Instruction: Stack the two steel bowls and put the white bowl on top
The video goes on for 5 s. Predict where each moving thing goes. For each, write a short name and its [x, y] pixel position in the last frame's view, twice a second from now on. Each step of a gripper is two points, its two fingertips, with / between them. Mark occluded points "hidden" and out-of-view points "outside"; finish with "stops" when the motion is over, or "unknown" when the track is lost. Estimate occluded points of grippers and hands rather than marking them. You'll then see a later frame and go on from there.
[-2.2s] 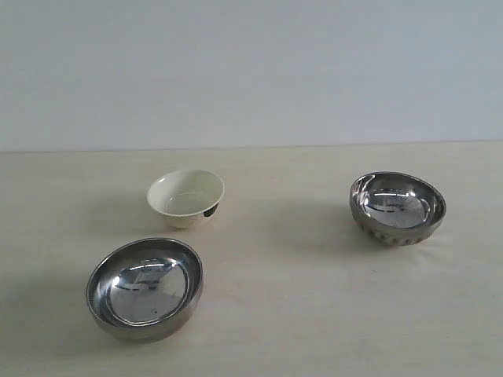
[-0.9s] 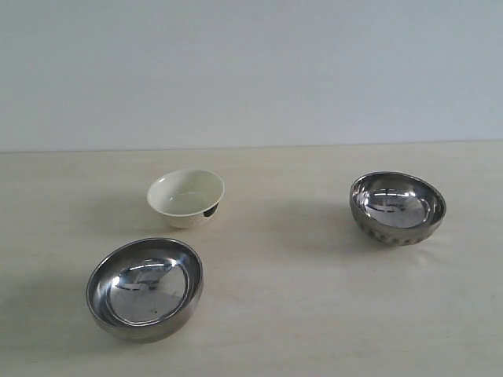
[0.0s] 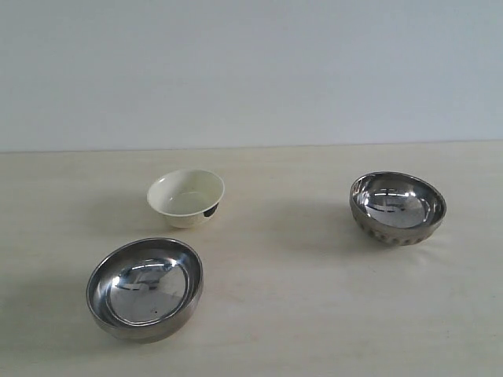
smooth steel bowl: [145, 289] [145, 289] [145, 289] [145, 289] [145, 289] [145, 289] [145, 289] [156, 285] [182, 282] [245, 291] [295, 299]
robot's right gripper: outside outside [280, 193]/[347, 186] [186, 257]/[249, 242] [162, 279]/[224, 270] [161, 293]/[221, 284] [160, 297]/[219, 290] [189, 292]/[190, 292] [240, 238]/[242, 238] [329, 252]/[331, 252] [330, 279]/[332, 279]

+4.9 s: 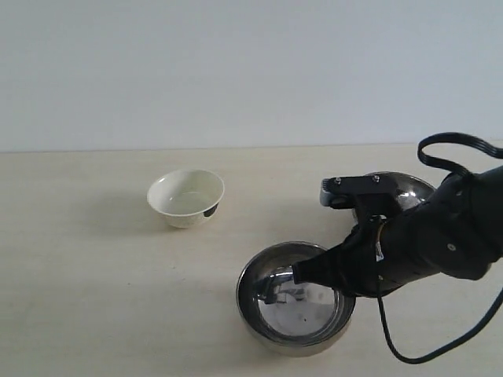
smooth steel bowl: [296, 298] [291, 301] [287, 304] stops
robot's right gripper: [335, 281]/[336, 281] [330, 281]/[332, 281] [322, 286]/[324, 285] [320, 290]/[329, 289] [295, 277]/[335, 271] [305, 221]/[349, 214] [443, 230]/outside outside outside [454, 221]/outside [358, 208]/[397, 199]

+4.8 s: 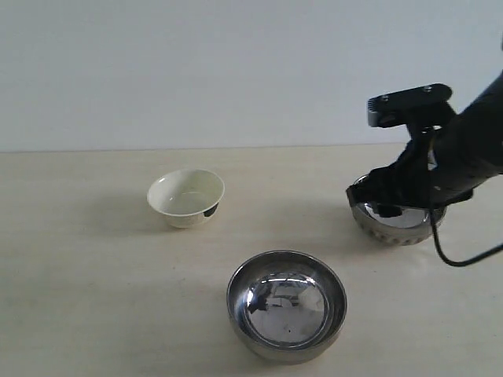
smooth steel bowl: [286, 306] [286, 306] [286, 306] [286, 306] [286, 306] [286, 306] [299, 300] [297, 297] [295, 293] [290, 287] [293, 289]
dimpled steel bowl: [397, 208] [397, 208] [401, 207] [395, 196] [364, 204] [316, 265] [303, 285] [300, 284] [296, 282] [290, 277] [293, 278]
robot's right gripper: [375, 205]/[418, 195] [342, 220]/[376, 210] [355, 224]/[362, 221] [367, 214]/[373, 211] [301, 219]/[307, 215] [256, 281]/[262, 275] [247, 303]/[253, 297] [237, 315]/[262, 292] [231, 288]/[249, 273] [241, 289]/[242, 288] [241, 293]/[241, 293]

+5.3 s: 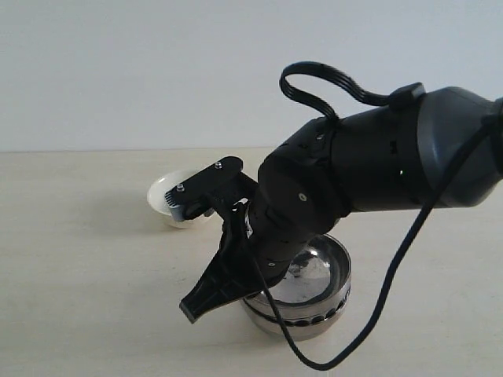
smooth steel bowl: [295, 290] [293, 290] [292, 290] [292, 290] [292, 290] [289, 291] [286, 292] [282, 293] [279, 296] [276, 300] [273, 305]
dimpled steel bowl: [295, 279] [294, 279] [293, 279] [293, 279] [293, 279] [290, 280] [286, 281] [282, 282] [279, 285] [277, 289] [274, 294]
robot's right gripper: [232, 284]/[232, 284] [283, 232]/[283, 232] [334, 256]/[334, 255] [309, 263]/[310, 263] [284, 278]/[284, 278] [274, 288]/[274, 288] [354, 248]/[369, 243] [335, 251]/[367, 242] [328, 258]/[361, 254] [311, 267]/[344, 260] [325, 270]/[332, 268]

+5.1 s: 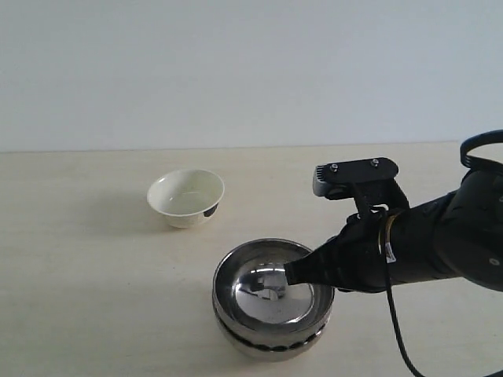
white bowl: [186, 198] [186, 198] [186, 198] [186, 198] [186, 198] [186, 198] [176, 202] [177, 199] [222, 216] [265, 275] [268, 292]
robot's right gripper: [324, 268]/[326, 268] [309, 253]/[310, 253] [278, 248]/[278, 248] [220, 177]/[272, 168] [194, 180]/[240, 174] [189, 208]/[231, 207] [186, 211]/[209, 214] [206, 175]/[206, 175] [276, 205]/[276, 205] [297, 255]/[298, 255] [297, 270]/[298, 270]

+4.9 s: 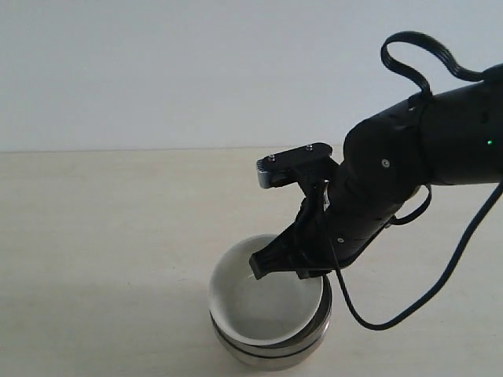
white bowl: [266, 291] [272, 297] stops
robot's right gripper: [298, 269]/[298, 269] [282, 274]/[309, 262] [285, 241]/[291, 238] [209, 274]/[209, 274] [211, 299]/[212, 299] [202, 284]/[202, 283] [243, 256]/[243, 256] [279, 217]/[279, 217] outside outside [312, 350]/[312, 350]

